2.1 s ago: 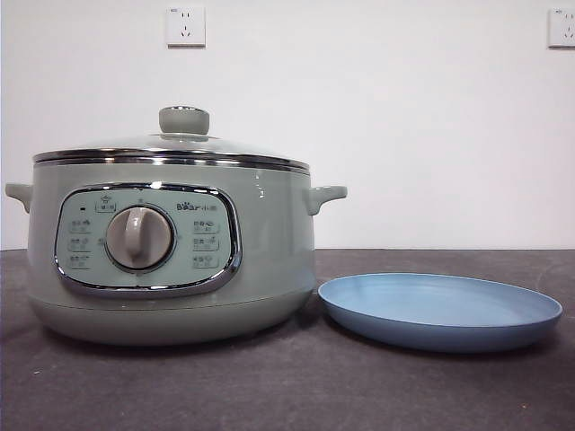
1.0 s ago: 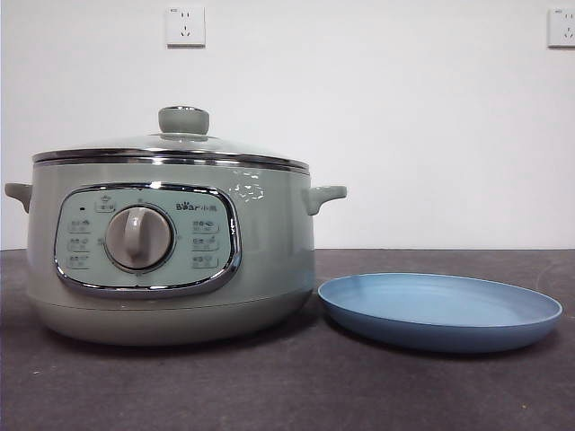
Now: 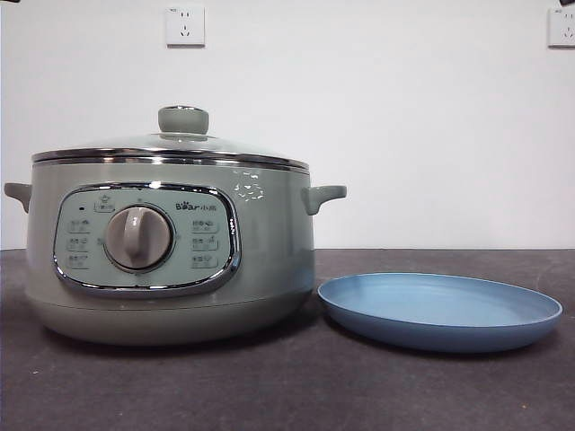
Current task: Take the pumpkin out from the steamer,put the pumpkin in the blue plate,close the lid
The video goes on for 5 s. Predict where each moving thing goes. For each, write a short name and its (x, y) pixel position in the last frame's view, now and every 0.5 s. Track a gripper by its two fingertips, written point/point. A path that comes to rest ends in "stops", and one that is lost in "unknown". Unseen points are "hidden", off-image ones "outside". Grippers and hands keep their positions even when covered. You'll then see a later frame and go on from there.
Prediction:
glass steamer lid with knob: (171, 145) (171, 145) (171, 145) (171, 145) (171, 144) (166, 105) (158, 34) hidden hidden hidden hidden
left gripper: outside (95, 22)/(132, 1) (153, 87)/(207, 66) (163, 133)/(214, 127) (168, 133)/(208, 130) (161, 90)/(201, 87) (147, 13)/(186, 9) outside outside outside outside
right gripper: (561, 2)/(563, 5) outside outside outside outside outside (396, 0)/(455, 45) (230, 24)/(304, 73) (125, 112)/(211, 141) (141, 198)/(218, 213) (160, 181)/(225, 190)

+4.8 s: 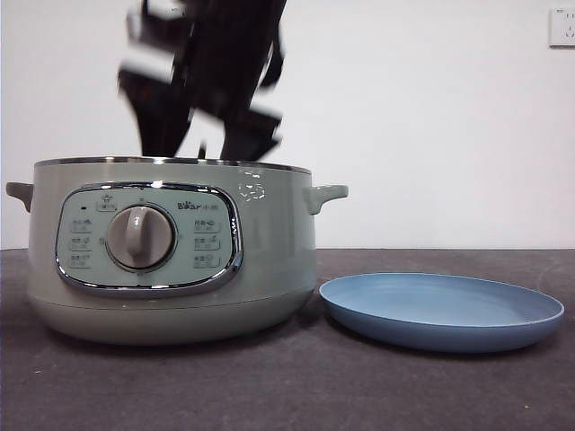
glass steamer lid with knob: hidden hidden hidden hidden hidden (132, 70) (171, 128) (173, 143) stops
small orange pumpkin: (194, 189) (420, 20) (516, 129) (463, 240) (440, 287) stops
left gripper: outside outside outside outside outside (122, 47)/(164, 41) (168, 112)/(207, 109) (171, 130)/(210, 127) (168, 133)/(208, 130) (163, 133)/(213, 126) (137, 54)/(185, 46)
right gripper: (160, 181)/(225, 190) outside (464, 135)/(550, 120) (415, 242)/(496, 230) (383, 254)/(469, 253) (393, 100)/(484, 124) (433, 1)/(528, 33) (437, 2)/(532, 35) (438, 4)/(533, 37) (439, 7)/(536, 40) (472, 11)/(518, 27)

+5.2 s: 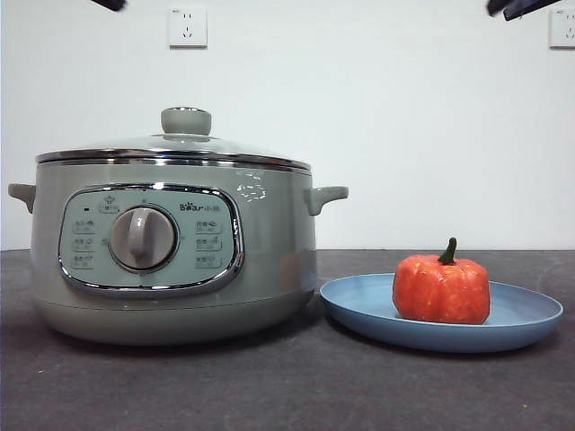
left gripper: (122, 8)/(169, 0) (0, 50)/(8, 30) (0, 72)/(11, 55) outside outside outside outside outside outside outside outside
right gripper: (491, 13)/(507, 20) (540, 60)/(544, 69) (542, 61)/(545, 70) (542, 61)/(546, 70) (543, 62)/(546, 70) (543, 64)/(546, 73) (543, 64)/(546, 73) outside outside outside outside

